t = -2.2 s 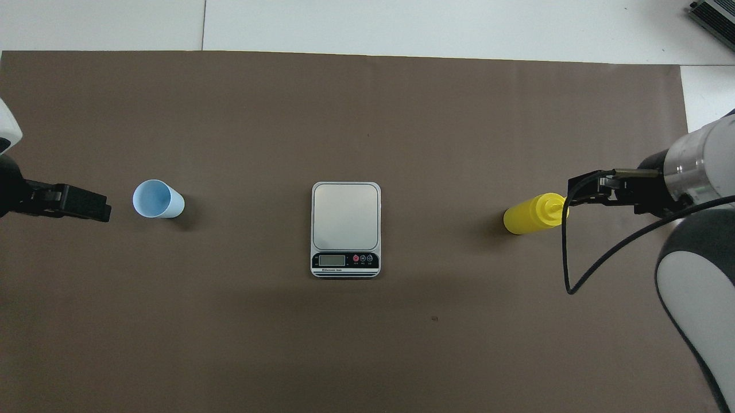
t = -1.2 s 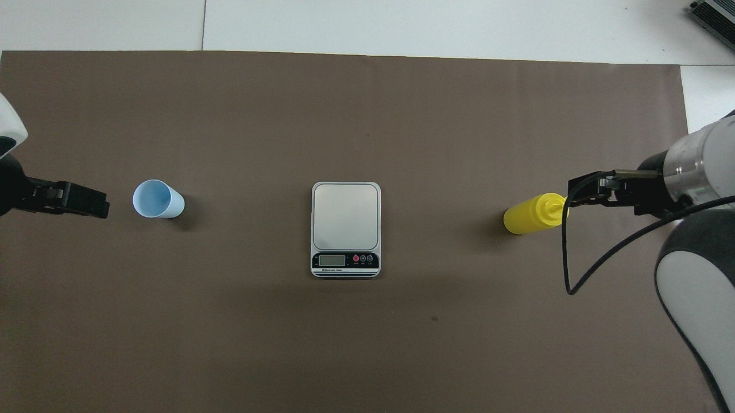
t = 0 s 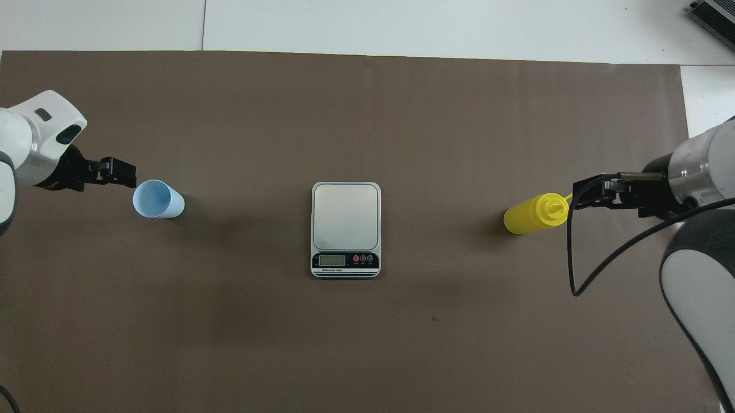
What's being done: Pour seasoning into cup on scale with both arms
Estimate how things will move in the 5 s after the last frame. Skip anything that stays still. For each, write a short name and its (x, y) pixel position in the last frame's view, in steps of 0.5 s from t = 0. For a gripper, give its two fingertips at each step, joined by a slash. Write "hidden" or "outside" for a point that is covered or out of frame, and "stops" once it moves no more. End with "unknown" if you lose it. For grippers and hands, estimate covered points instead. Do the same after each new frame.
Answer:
light blue cup: (158, 200) (158, 200) (158, 200) (158, 200) (156, 197) (166, 193) (217, 193) (295, 197) (326, 199) (340, 204) (341, 204)
robot's left gripper: (129, 180)/(79, 184) (147, 193)/(102, 199) (155, 197)/(112, 204) (157, 200)/(125, 206) (145, 201)/(144, 202) (137, 195)/(135, 195) (212, 197)/(210, 198) (285, 201)/(283, 202) (314, 205)/(312, 206) (327, 208)/(325, 209) (328, 210)/(326, 210)

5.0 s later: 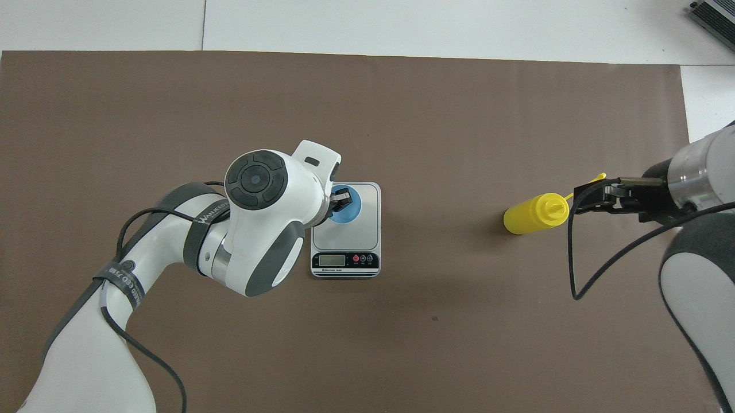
robot's left gripper: (328, 210)/(326, 211) (342, 204)/(309, 217) (316, 196)/(271, 211) (237, 190)/(185, 199) (171, 196)/(116, 200) (135, 202)/(75, 201) (112, 204)/(51, 203) (122, 203)/(61, 200) (105, 204)/(39, 203) (99, 206)/(33, 205) (99, 206)/(33, 205)
robot's right gripper: (640, 214)/(579, 206) (640, 214)/(579, 207) (640, 215)/(580, 209) (651, 212)/(593, 213) (652, 204)/(608, 220) (632, 205)/(602, 232) (601, 201)/(583, 237) (576, 198)/(561, 236) (542, 199)/(529, 236) (524, 198)/(512, 235) (515, 191)/(508, 216)

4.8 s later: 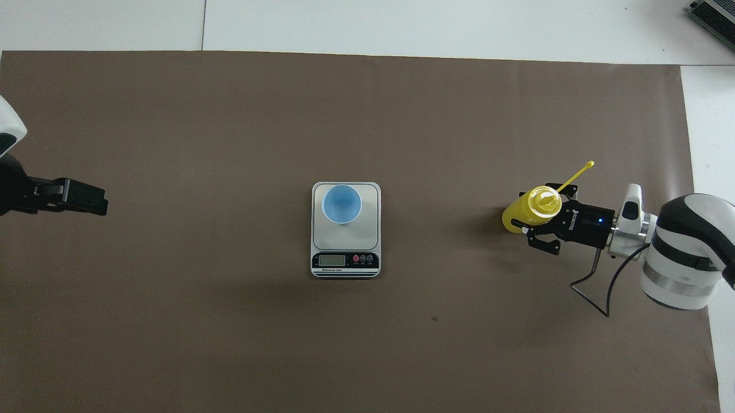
yellow squeeze bottle: (532, 209) (527, 194) (512, 175) (465, 175) (418, 181) (411, 174) (412, 166) stops
robot's right gripper: (518, 195)/(509, 220) (511, 181)/(503, 206) (499, 165)/(494, 190) (467, 160)/(458, 185) (423, 167)/(415, 193) (410, 159)/(409, 185) (408, 149)/(411, 174) (406, 145)/(414, 168) stops

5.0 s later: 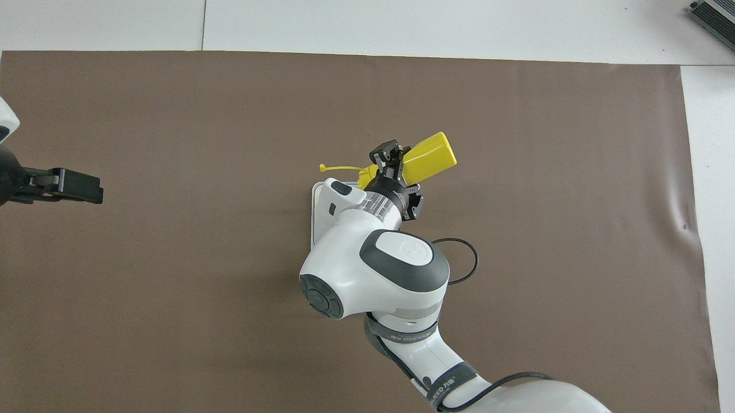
yellow squeeze bottle: (409, 163) (416, 162) (420, 166) (421, 171) (423, 168) (437, 165) (477, 167) (530, 171) (551, 182) (545, 191) (538, 198)
robot's right gripper: (406, 146)/(416, 168) (413, 143)/(422, 166) (419, 148)/(422, 172) (421, 151)/(420, 177) (431, 147)/(423, 173) (443, 152)/(432, 178) (479, 158)/(467, 184) (520, 160)/(508, 184) (537, 175)/(527, 199) (529, 176)/(518, 198) (523, 184)/(513, 206)

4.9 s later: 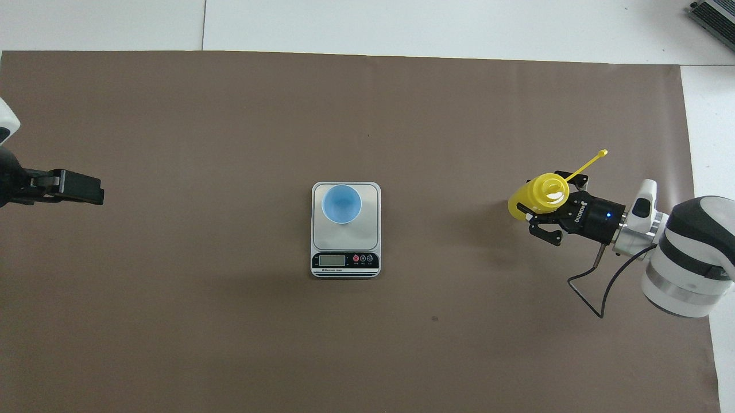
robot's right gripper: (524, 182)/(514, 203) (522, 187)/(511, 211) (535, 179)/(519, 218) (564, 196)/(554, 237) (614, 198)/(602, 241) (618, 207)/(591, 241) (613, 204)/(567, 224) (637, 185)/(578, 198) (639, 185)/(576, 186) (638, 193)/(577, 191) (637, 199)/(576, 190)

